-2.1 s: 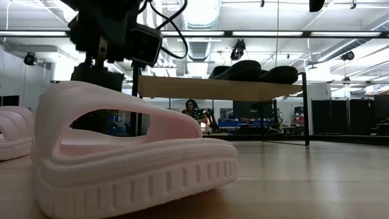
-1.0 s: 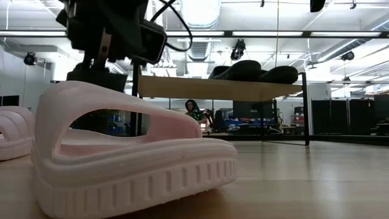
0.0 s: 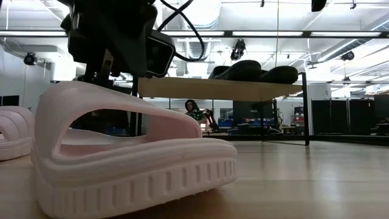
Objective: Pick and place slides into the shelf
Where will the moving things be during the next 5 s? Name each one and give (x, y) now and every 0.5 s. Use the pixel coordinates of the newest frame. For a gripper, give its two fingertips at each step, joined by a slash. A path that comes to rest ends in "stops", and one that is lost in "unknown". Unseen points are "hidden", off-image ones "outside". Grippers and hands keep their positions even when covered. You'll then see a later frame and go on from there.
pink slide sandal: (131, 152) (124, 152) (106, 122) (185, 25) (203, 14) (190, 6) (185, 10) (188, 24) (188, 39) (190, 45) (192, 53)
robot's left gripper: (112, 123)/(127, 73) (117, 103)/(117, 99) (93, 70)/(93, 69) outside outside outside outside (185, 14)/(185, 14) (188, 31)/(188, 31) (190, 30)/(190, 30) (189, 43)/(189, 43)

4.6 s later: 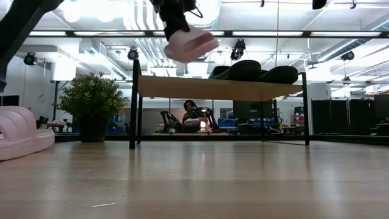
pink slide sandal: (191, 45) (192, 55) (193, 62) (192, 57) (191, 50) (193, 58) (198, 65) (197, 61) (196, 58) (195, 57) (194, 61)
robot's left gripper: (188, 33)/(188, 33) (189, 45)/(189, 45) (189, 51)/(189, 51) (187, 47)/(187, 47) (187, 38)/(187, 38) (189, 46)/(189, 46) (193, 57)/(193, 57) (193, 54)/(193, 54) (193, 46)/(193, 46) (192, 43)/(192, 43) (190, 49)/(190, 49)

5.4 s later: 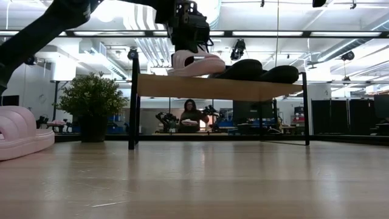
robot's left gripper: (194, 55)/(194, 55) (196, 62)/(196, 62) (200, 67)/(201, 60) (199, 69)/(201, 55) (192, 41)/(194, 27) outside outside outside outside outside (99, 8)/(99, 7)

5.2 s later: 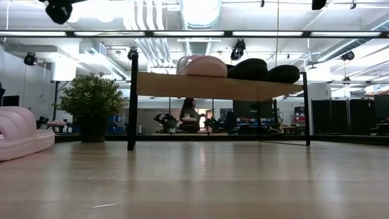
robot's left gripper: (100, 6)/(99, 6) (112, 28)/(112, 27) (97, 14)/(97, 14) outside outside outside (8, 36)/(7, 36) outside outside outside outside

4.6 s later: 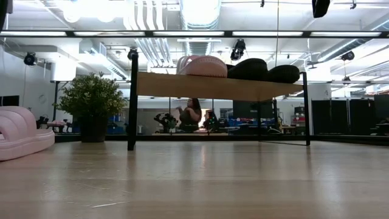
pink slide sandal: (18, 134) (19, 134) (22, 134) (23, 133) (21, 127) (20, 122) (23, 116) (31, 102) (38, 87) (42, 69) (76, 36)
robot's left gripper: outside outside outside outside outside outside outside outside (6, 58)/(6, 58) (8, 33)/(8, 33) outside

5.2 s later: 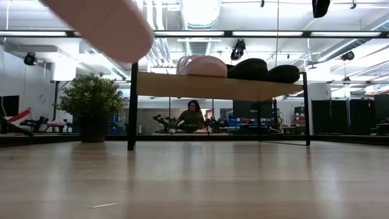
pink slide sandal: (100, 17) hidden hidden hidden (214, 1) (213, 2) (212, 4) hidden hidden hidden (140, 4)

